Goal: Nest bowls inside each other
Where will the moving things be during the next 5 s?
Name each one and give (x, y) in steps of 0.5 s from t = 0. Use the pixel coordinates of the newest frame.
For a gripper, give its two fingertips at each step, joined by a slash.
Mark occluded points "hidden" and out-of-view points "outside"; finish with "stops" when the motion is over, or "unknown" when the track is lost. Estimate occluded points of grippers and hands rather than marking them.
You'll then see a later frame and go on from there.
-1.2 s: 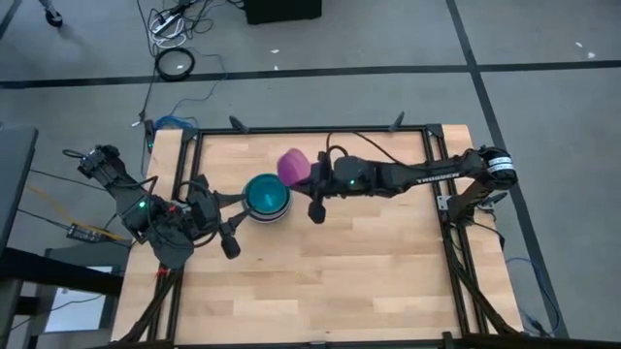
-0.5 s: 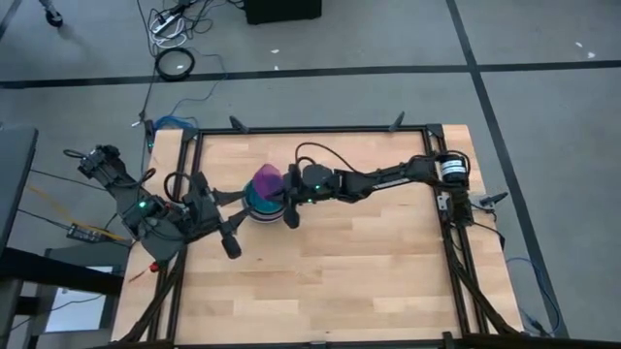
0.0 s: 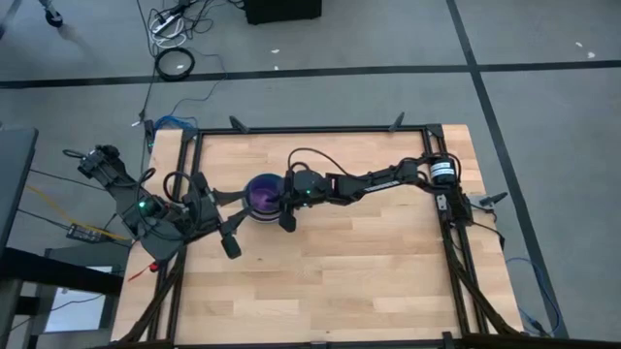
robot's left gripper: (250, 192)/(256, 203) (250, 192)/(256, 204) (249, 190)/(256, 202) (255, 202)/(260, 215) (240, 130)/(243, 143) (223, 154)/(224, 164) (242, 181)/(244, 191) (246, 187)/(248, 196) stops
robot's right gripper: (265, 206)/(266, 202) (279, 206)/(280, 199) (264, 195)/(266, 188) (263, 219)/(264, 212) (343, 169)/(341, 158) (399, 173)/(397, 164) (378, 198)/(376, 190) (379, 211)/(377, 203) (392, 199)/(390, 191) (378, 208)/(377, 201) (379, 210)/(377, 203)

